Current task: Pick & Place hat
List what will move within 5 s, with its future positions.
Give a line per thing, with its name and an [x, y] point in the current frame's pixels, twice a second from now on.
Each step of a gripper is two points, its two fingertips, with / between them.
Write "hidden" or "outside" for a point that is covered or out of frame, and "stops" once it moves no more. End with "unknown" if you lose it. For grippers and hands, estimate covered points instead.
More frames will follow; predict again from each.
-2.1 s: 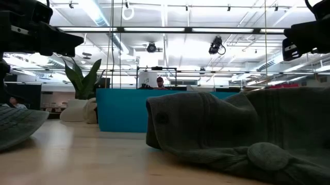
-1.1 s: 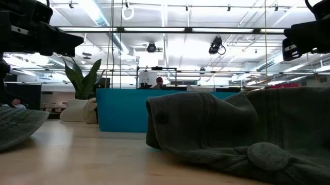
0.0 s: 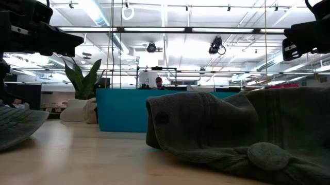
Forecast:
robot's right gripper: [295, 23]/[287, 27] [295, 23]/[287, 27] [295, 23]/[287, 27] [295, 23]/[287, 27] [295, 23]/[287, 27] [295, 23]/[287, 27] [295, 17]/[287, 20] outside outside outside outside

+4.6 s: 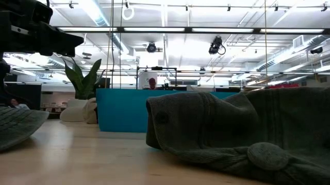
tan cap: hidden hidden hidden hidden hidden hidden hidden hidden hidden [292, 69] [235, 51]
robot's right gripper: outside outside outside outside outside outside outside outside outside [311, 59]/[310, 59] [229, 30]/[229, 30]

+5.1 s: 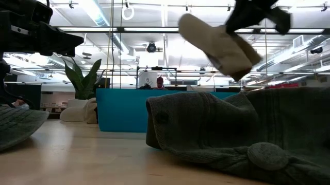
tan cap: [221, 46] [189, 62] [184, 72] hidden hidden hidden hidden hidden hidden hidden hidden
dark green cap: [246, 133] [246, 133] [246, 133] [246, 133] [246, 133] [246, 133] [245, 134] [244, 135] [237, 77] [230, 18] [152, 28]
robot's right gripper: [220, 28]/[220, 28] [192, 51]/[192, 51] [189, 55]/[184, 49] [211, 49]/[203, 37] [274, 32]/[254, 40] outside/[320, 54] [307, 50]/[273, 64] [308, 101]/[277, 104] outside outside [169, 22]/[169, 22]

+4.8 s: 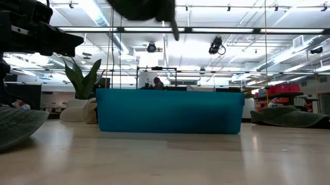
dark green cap: [145, 9] [162, 55] [167, 81] [167, 91] [168, 99] [168, 99] [168, 99] [170, 98] [172, 97] [172, 102] hidden
robot's right gripper: outside [177, 45]/[177, 45] [179, 68]/[179, 68] [179, 74]/[181, 74] [184, 71]/[189, 72] [187, 72]/[192, 73] [182, 88]/[187, 88] [187, 87]/[187, 87] [189, 87]/[189, 87] [188, 99]/[188, 99] [187, 101]/[187, 101]

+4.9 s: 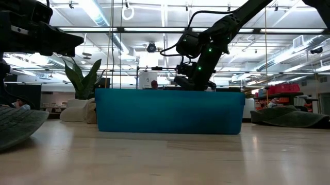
dark green cap: [288, 118] [288, 118] [288, 118] [288, 118] [288, 119] [266, 110] [218, 86] hidden hidden hidden hidden
robot's right gripper: [186, 101]/[187, 101] [187, 90]/[191, 90] [220, 72]/[225, 71] [254, 88]/[258, 85] [283, 112]/[286, 107] [263, 101]/[263, 101] [215, 75]/[215, 75] [186, 62]/[186, 62] [181, 107]/[181, 107] [181, 95]/[180, 94] [180, 83]/[180, 78]

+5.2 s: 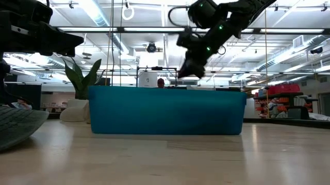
robot's left gripper: [82, 41]/[81, 40] [82, 42]/[81, 42] [82, 42]/[81, 42] [82, 42]/[82, 42] [82, 42]/[82, 42] [82, 42]/[81, 42] [82, 42]/[81, 42] [82, 42]/[81, 42] [82, 42]/[82, 42] [89, 46]/[89, 46] [91, 47]/[90, 47]
robot's right gripper: [177, 72]/[178, 68] [187, 89]/[187, 89] [189, 109]/[189, 108] [191, 74]/[191, 74] [208, 51]/[208, 52] [245, 9]/[244, 10] outside outside outside [282, 36]/[280, 38] [282, 37]/[280, 39]

